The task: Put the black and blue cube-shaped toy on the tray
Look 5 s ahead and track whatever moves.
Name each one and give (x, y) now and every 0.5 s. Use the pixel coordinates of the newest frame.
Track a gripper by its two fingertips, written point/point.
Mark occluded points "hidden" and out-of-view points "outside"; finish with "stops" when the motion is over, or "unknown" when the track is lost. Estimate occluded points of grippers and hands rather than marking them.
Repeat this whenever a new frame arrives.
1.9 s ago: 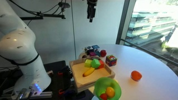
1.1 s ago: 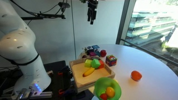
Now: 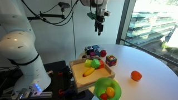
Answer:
gripper: (99, 35)/(96, 32) (99, 43)/(96, 40) (98, 46)/(95, 43) (98, 47)/(95, 43) (97, 49)/(94, 45) (98, 50)/(94, 46) (98, 50)/(94, 46) (97, 51)/(94, 48) (96, 51)/(95, 50) (97, 51)/(96, 50) (98, 48)/(98, 47)

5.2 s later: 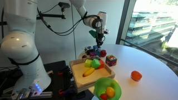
black and blue soft number cube: (97, 49) (97, 49) (97, 49) (97, 49) (97, 49) (97, 49) (98, 48) (99, 47) (99, 46) (100, 46) (102, 48)
gripper: (99, 48)/(98, 47) (99, 48)/(97, 45) (99, 49)/(97, 44) (98, 52)/(96, 47) (98, 52)/(96, 48) (97, 51)/(96, 50) (97, 50)/(97, 50) (98, 48)/(98, 48) (99, 47)/(99, 46) (99, 46)/(99, 46) (100, 48)/(100, 48)

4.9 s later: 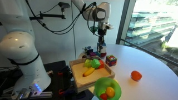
black and blue soft number cube: (102, 48) (102, 52) (100, 61) (98, 70) (98, 72) stops
gripper: (100, 48)/(100, 48) (99, 52)/(99, 52) (98, 56)/(98, 56) (96, 61)/(97, 59) (96, 58)/(97, 53) (93, 51)/(92, 47) (88, 44)/(86, 41) (84, 36)/(82, 35) (84, 31)/(82, 30) (88, 30)/(86, 28) (88, 30)/(86, 28)

